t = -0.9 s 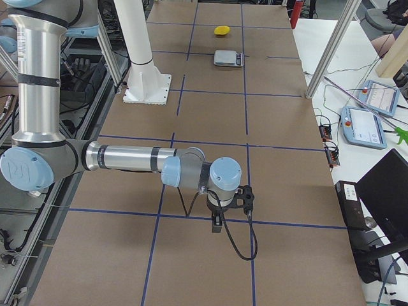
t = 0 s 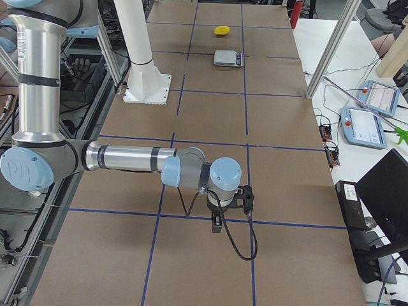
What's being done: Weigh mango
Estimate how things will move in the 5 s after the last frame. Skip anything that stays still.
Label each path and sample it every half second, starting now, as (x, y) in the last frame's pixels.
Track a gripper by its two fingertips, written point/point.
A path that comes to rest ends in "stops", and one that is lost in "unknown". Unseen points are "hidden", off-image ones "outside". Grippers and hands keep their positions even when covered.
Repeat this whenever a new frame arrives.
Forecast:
yellow mango: (222, 31) (222, 31) (222, 31) (222, 31) (224, 34) (225, 45) (225, 52) stops
right gripper: outside outside outside (224, 33)/(224, 29) (226, 36)/(226, 32) (227, 46)/(227, 43) (229, 49)/(229, 45) (232, 37)/(232, 33) (234, 25)/(234, 21) (236, 17)/(236, 13) outside

